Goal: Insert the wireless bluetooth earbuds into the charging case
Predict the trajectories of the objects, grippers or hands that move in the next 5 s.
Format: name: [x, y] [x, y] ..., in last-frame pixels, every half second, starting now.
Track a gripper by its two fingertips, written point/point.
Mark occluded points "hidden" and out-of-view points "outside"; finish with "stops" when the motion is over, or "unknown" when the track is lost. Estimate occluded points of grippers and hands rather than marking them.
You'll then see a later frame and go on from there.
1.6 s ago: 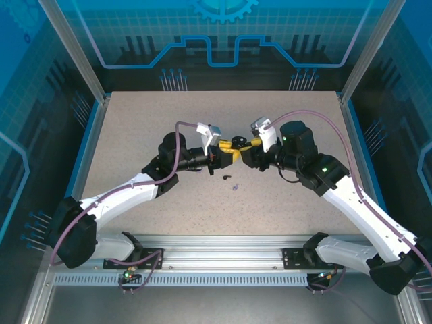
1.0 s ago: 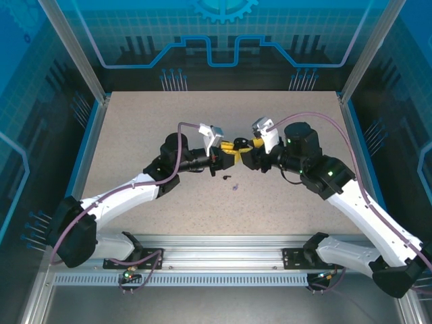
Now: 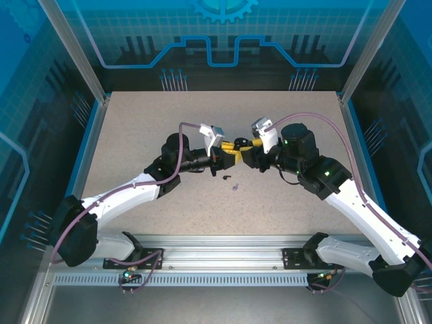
black round charging case: [241, 145] [226, 147] [212, 149] [210, 153] stops
robot's left gripper: [240, 150]/[241, 153] [229, 143]/[231, 146] [211, 153]/[213, 156] [208, 156]/[210, 159] stops
robot's right gripper: [242, 150]/[249, 144] [248, 146]/[257, 139] [245, 157]/[254, 152] [234, 169]/[240, 165] [230, 172]/[235, 170] [230, 173]/[234, 170] [228, 177]/[232, 174] [228, 178]/[232, 175] [221, 177]/[227, 172] [219, 180]/[226, 175] [221, 182]/[227, 177]

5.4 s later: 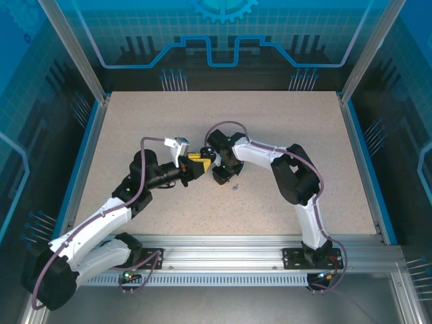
black round charging case: [208, 155] [208, 155] [207, 155] [209, 158] [215, 158] [223, 155] [234, 155] [236, 151] stops
black earbud: [227, 179] [227, 179] [234, 175] [242, 170] hidden hidden hidden hidden hidden hidden hidden
robot's left gripper: [206, 158]/[209, 161] [206, 158]/[209, 161] [206, 158]/[208, 160] [208, 161]/[210, 163] [212, 162]/[215, 163] [221, 157]/[224, 158] [233, 158]/[234, 161] [234, 155]/[236, 157] stops
robot's right gripper: [221, 182]/[227, 177] [223, 180]/[227, 176] [228, 176]/[233, 173] [239, 168]/[244, 167] [243, 155]/[247, 154] [244, 143]/[248, 142] [242, 143]/[246, 141] [238, 145]/[243, 143] stops

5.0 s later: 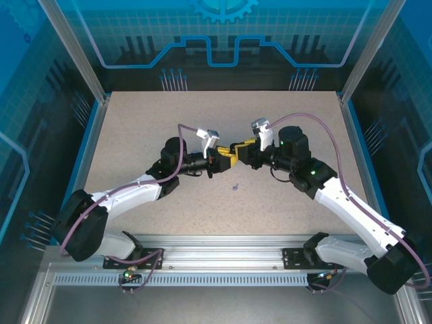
black round charging case: [236, 151] [236, 150] [236, 150] [235, 150] [234, 149] [233, 148] [232, 148] [232, 150] [234, 155] [236, 159] [238, 161]
robot's left gripper: [235, 155]/[237, 157] [235, 154]/[237, 157] [235, 155]/[236, 157] [234, 154]/[235, 157] [233, 154]/[234, 156] [231, 152]/[233, 155] [230, 151]/[232, 154] [230, 154]/[232, 157] [233, 162]/[234, 165] [236, 164]/[236, 168] [238, 164]/[238, 168]
robot's right gripper: [236, 148]/[240, 145] [234, 150]/[240, 146] [234, 152]/[244, 145] [235, 151]/[247, 143] [235, 151]/[247, 145] [237, 152]/[250, 145] [238, 152]/[252, 145] [246, 148]/[261, 141] [255, 149]/[268, 145] [246, 153]/[255, 149] [246, 153]/[253, 149]

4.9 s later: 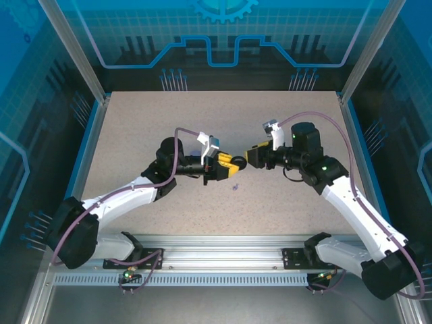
black round charging case: [238, 163] [238, 156] [237, 149] [237, 142] [230, 145] stops
robot's left gripper: [237, 164]/[238, 168] [238, 158]/[239, 161] [237, 151]/[240, 152] [235, 146]/[238, 146] [227, 148]/[230, 148] [224, 149]/[232, 148] [218, 146]/[233, 146] [193, 132]/[208, 130] [187, 156]/[196, 152] [191, 163]/[198, 159] [192, 163]/[197, 160]
robot's right gripper: [245, 153]/[253, 149] [250, 152]/[260, 148] [259, 151]/[270, 147] [260, 151]/[272, 147] [260, 152]/[272, 148] [260, 153]/[272, 148] [260, 154]/[272, 150] [251, 161]/[263, 157] [225, 147]/[233, 143] [198, 141]/[205, 139] [194, 147]/[199, 146]

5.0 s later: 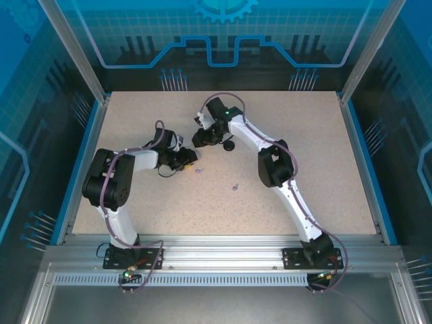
robot's left gripper: [192, 163]/[197, 160] [190, 160]/[193, 158] [189, 158]/[193, 155] [184, 157]/[191, 152] [187, 155]/[193, 149] [189, 157]/[194, 152] [190, 157]/[194, 152] [191, 157]/[195, 152] [192, 157]/[196, 152] [193, 156]/[196, 152] [196, 155]/[198, 153]
robot's right gripper: [194, 147]/[199, 146] [195, 151]/[200, 150] [197, 154]/[203, 153] [198, 149]/[205, 148] [200, 149]/[206, 149] [200, 148]/[205, 148] [200, 150]/[205, 150] stops

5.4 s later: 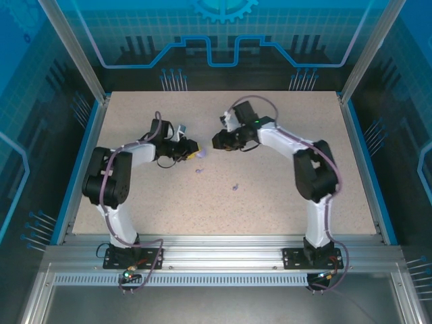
purple round charging case: [200, 153] [215, 144] [224, 142] [227, 144] [228, 144] [228, 144] [229, 144] [231, 140] stops
robot's left gripper: [198, 152]/[200, 151] [211, 137]/[213, 137] [223, 141]/[225, 143] [226, 142]/[227, 144] [226, 142]/[227, 145] [227, 143]/[228, 145] [226, 141]/[228, 146] [224, 136]/[228, 143] [227, 141]/[228, 147] stops
robot's right gripper: [213, 147]/[218, 147] [238, 141]/[243, 139] [240, 148]/[242, 142] [232, 149]/[233, 145] [231, 149]/[231, 146] [229, 150]/[230, 146] [230, 148]/[231, 146] [234, 143]/[235, 140] stops

